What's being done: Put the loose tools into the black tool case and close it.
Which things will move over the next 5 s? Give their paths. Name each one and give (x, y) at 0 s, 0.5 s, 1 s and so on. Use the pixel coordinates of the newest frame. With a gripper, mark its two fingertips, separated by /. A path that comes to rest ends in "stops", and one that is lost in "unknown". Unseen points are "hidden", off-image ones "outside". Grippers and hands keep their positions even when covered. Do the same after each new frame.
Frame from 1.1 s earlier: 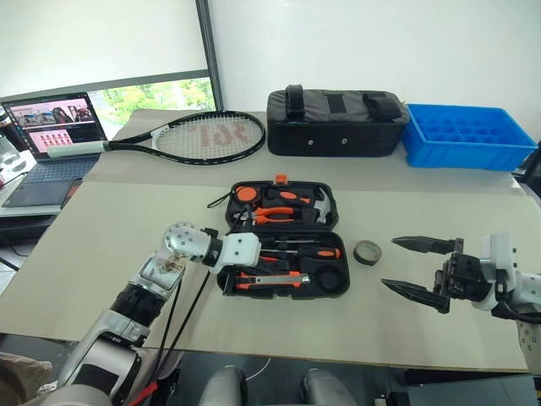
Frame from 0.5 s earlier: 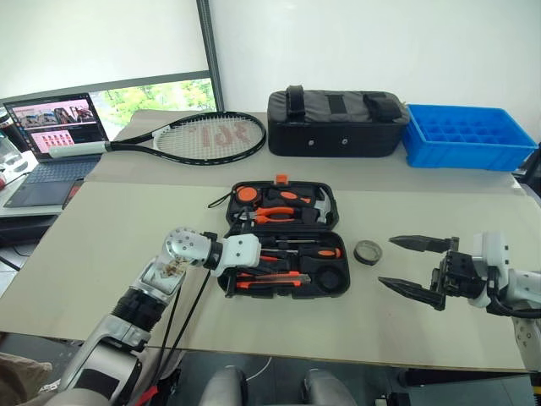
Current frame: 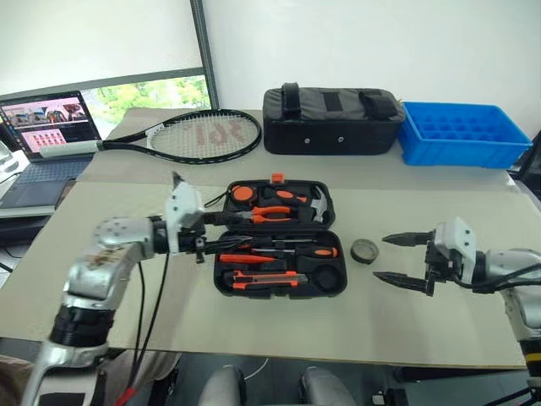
black tool case: (280, 239) (280, 239) (276, 239) (276, 239) (276, 239) (276, 239) (276, 239) (276, 239) (276, 241) (279, 239) (287, 223)
roll of black tape: (364, 251) (364, 251) (360, 250) (363, 251) (348, 257) (324, 276) (323, 277) (324, 278) (327, 278) (333, 275) (338, 265)
left gripper: (245, 218)/(252, 240) (210, 222)/(215, 261) (212, 224)/(215, 265) (213, 226)/(216, 266) (214, 226)/(216, 268) (213, 226)/(217, 265) (209, 211)/(218, 238) (217, 207)/(218, 211) (222, 207)/(222, 210) (224, 204)/(224, 207) (228, 191)/(228, 195)
right gripper: (382, 239)/(372, 273) (380, 241)/(372, 274) (367, 242)/(361, 275) (362, 252)/(359, 263) (346, 260)/(344, 267) (325, 265)/(323, 280) (328, 211)/(324, 241) (320, 205)/(320, 208) (321, 204)/(321, 207) (325, 200)/(325, 203) (337, 191)/(336, 195)

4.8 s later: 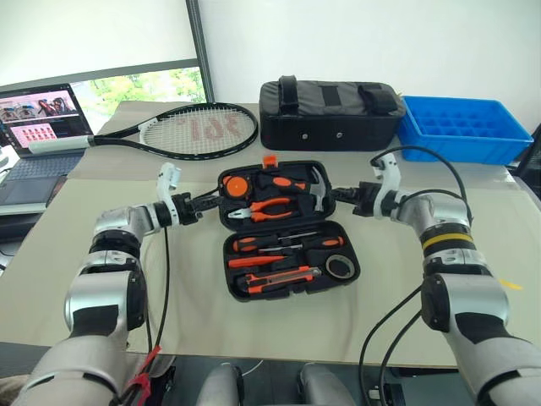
black tool case: (285, 229) (290, 215) (294, 217) (298, 248) (294, 246) (290, 219) (292, 217) (292, 217) (291, 217) (289, 216) (286, 216)
left gripper: (225, 198)/(225, 201) (233, 180)/(233, 185) (237, 180)/(237, 184) (224, 221)/(229, 247) (237, 186)/(242, 222) (254, 187)/(256, 227) (276, 189)/(281, 222) (284, 192)/(288, 225) (285, 192)/(289, 225) (280, 192)/(284, 224) (252, 188)/(263, 218)
right gripper: (330, 193)/(330, 196) (347, 189)/(346, 193) (360, 202)/(358, 206) (386, 244)/(378, 273) (342, 273)/(336, 303) (341, 228)/(329, 250) (350, 225)/(335, 244) (326, 242)/(325, 244) (320, 241)/(318, 244) (320, 242)/(319, 244) (334, 248)/(333, 250)

